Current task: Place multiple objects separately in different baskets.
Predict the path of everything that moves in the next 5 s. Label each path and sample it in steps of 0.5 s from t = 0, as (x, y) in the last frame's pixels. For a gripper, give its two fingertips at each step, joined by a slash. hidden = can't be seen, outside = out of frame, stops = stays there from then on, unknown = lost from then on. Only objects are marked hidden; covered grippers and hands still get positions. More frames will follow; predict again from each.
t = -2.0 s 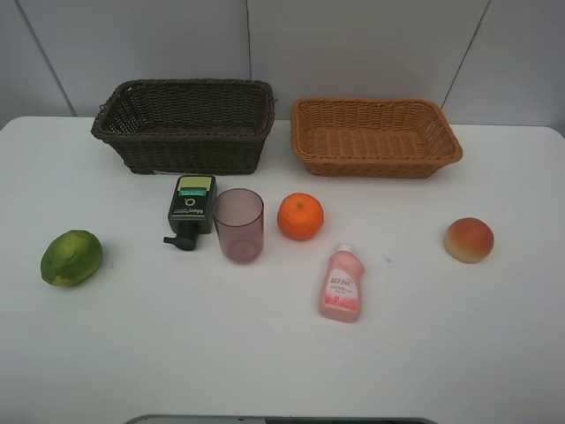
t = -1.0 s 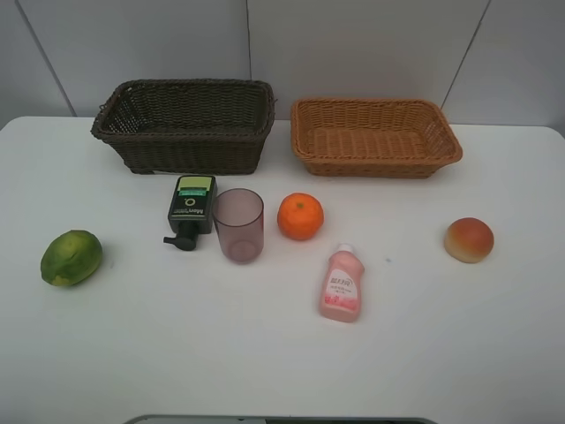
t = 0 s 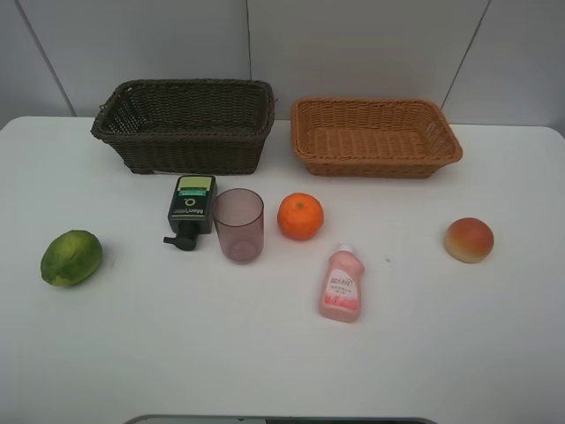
black robot gripper: outside outside outside (539, 170)/(563, 178) (474, 207)/(528, 213) (434, 215)/(496, 218) (433, 215)/(493, 216) (434, 216)/(494, 214) (438, 222)/(497, 222) (434, 240)/(492, 239) (432, 251)/(490, 249)

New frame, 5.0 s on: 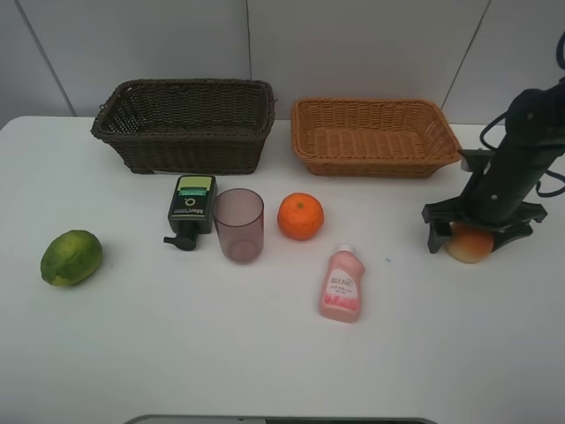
red-yellow peach: (469, 240) (467, 241) (467, 241) (465, 233) (457, 194) (436, 129) (413, 107) (396, 127) (389, 132) stops
black robot gripper: (432, 252)/(490, 250) (440, 252)/(487, 247) (441, 252)/(486, 247) (439, 244)/(485, 239) (430, 208)/(479, 199) (412, 142)/(458, 134) (392, 116)/(433, 111) (376, 135)/(414, 130) (368, 139)/(412, 135) (365, 116)/(415, 111) (339, 142)/(394, 132)

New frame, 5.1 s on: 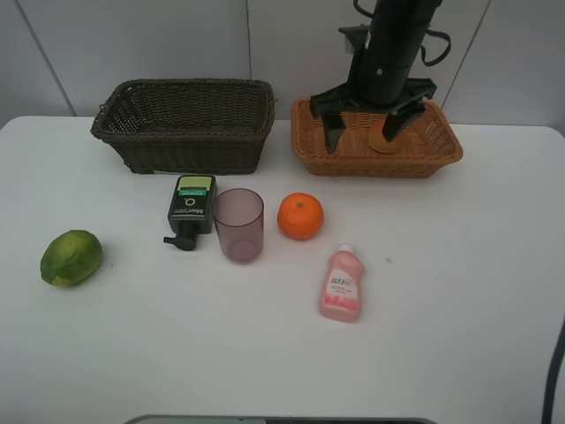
orange: (300, 216) (300, 216) (300, 216) (300, 216) (300, 216) (300, 216) (301, 217) (304, 217) (304, 217) (305, 208) (319, 166)
black robot gripper: (331, 152)/(388, 140) (284, 173)/(349, 168) (279, 190)/(343, 193) (277, 196)/(341, 201) (272, 209)/(334, 213) (270, 217)/(332, 222) (271, 220)/(330, 225) (279, 226)/(327, 230) (279, 226)/(327, 230) (280, 219)/(328, 220) (291, 181)/(343, 173)

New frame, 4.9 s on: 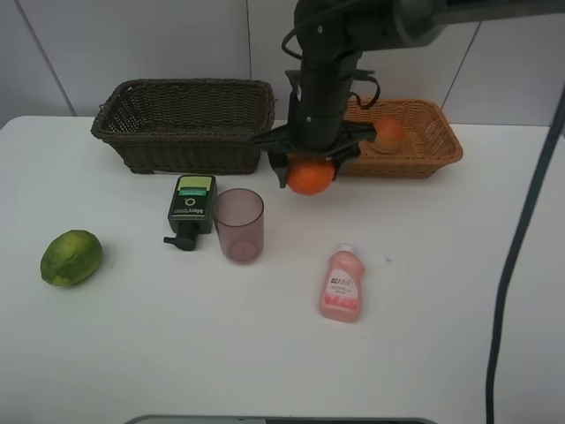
orange: (310, 171) (362, 136) (372, 111) (357, 122) (347, 132) (342, 135) stops
black robot gripper: (282, 187)/(335, 179) (334, 148)/(386, 141) (344, 119)/(394, 116) (331, 129)/(377, 127) (322, 133)/(369, 134) (320, 121)/(371, 126) (326, 150)/(385, 151) (325, 218)/(391, 215) (314, 262)/(383, 258) (311, 284)/(380, 280) (312, 293)/(380, 289)

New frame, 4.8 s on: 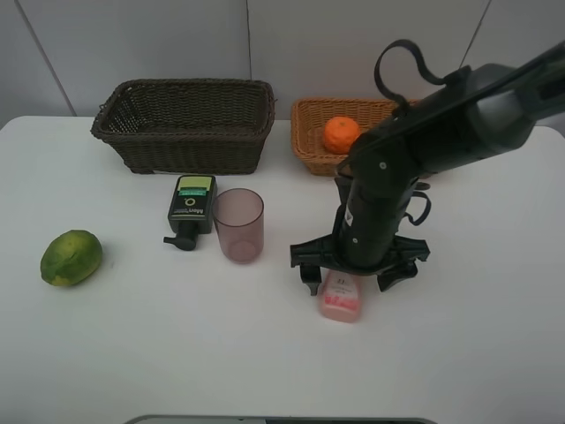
pink bottle with white cap: (342, 284) (342, 284) (342, 284) (348, 284) (348, 282) (348, 266) (336, 189) (270, 93) (208, 48) (221, 72) (233, 97)
black robot gripper: (313, 294)/(381, 290) (311, 291)/(379, 289) (310, 292)/(377, 293) (323, 294)/(368, 293) (324, 293)/(368, 292) (324, 279)/(368, 276) (313, 208)/(357, 197) (252, 107)/(292, 102) (193, 67)/(233, 68) (206, 91)/(239, 91) (220, 115)/(245, 113)

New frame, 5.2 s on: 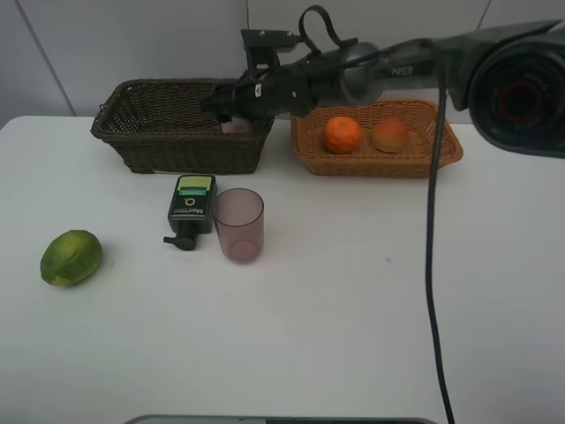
pink bottle with white cap: (236, 119) (218, 129) stops
black robot gripper: (219, 121)/(251, 120) (217, 111)/(247, 107) (293, 100)/(346, 97) (435, 112)/(499, 121) outside outside outside outside outside outside outside

